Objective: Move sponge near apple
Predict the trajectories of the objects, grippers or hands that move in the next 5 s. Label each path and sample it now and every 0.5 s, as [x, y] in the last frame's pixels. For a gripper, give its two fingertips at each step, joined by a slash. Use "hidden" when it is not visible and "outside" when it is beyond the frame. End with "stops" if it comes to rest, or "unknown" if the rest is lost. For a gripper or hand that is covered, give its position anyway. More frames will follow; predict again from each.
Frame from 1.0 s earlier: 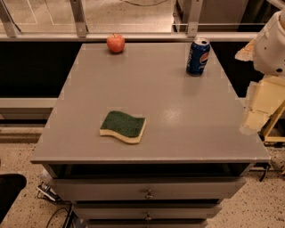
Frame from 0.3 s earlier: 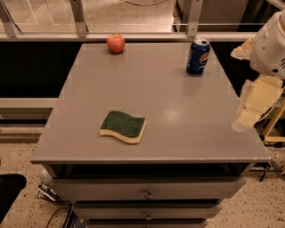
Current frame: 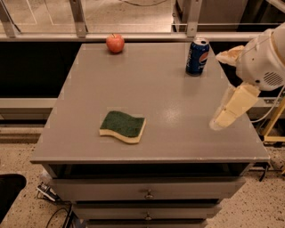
green and yellow sponge: [123, 127] [123, 127] [123, 127] [123, 127] [123, 127] [123, 127] [123, 127] [122, 127] [120, 127] [121, 122] [122, 116]
robot gripper: [216, 57]/[213, 126] [206, 65]/[194, 129] [198, 64]/[183, 126] [192, 67]/[177, 129] [172, 77]/[160, 137] [156, 88]/[144, 147] [147, 97]/[133, 154] [138, 107]/[127, 149] [129, 116]/[121, 144] [130, 111]/[122, 137] [132, 105]/[124, 131]

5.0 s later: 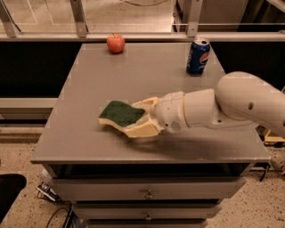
green and yellow sponge: [122, 116] [127, 86] [131, 60] [137, 53] [140, 48] [143, 44] [147, 41] [148, 43] [146, 43] [144, 44] [143, 45]
robot gripper: [132, 105]/[124, 131] [138, 76]/[128, 99] [143, 51]/[131, 70] [149, 46]/[136, 62] [152, 44]/[138, 57] [152, 41]/[139, 50] [155, 39]/[142, 46] [156, 40]/[142, 47] [154, 41]/[140, 47] [154, 41]/[136, 48] [155, 42]/[131, 50]

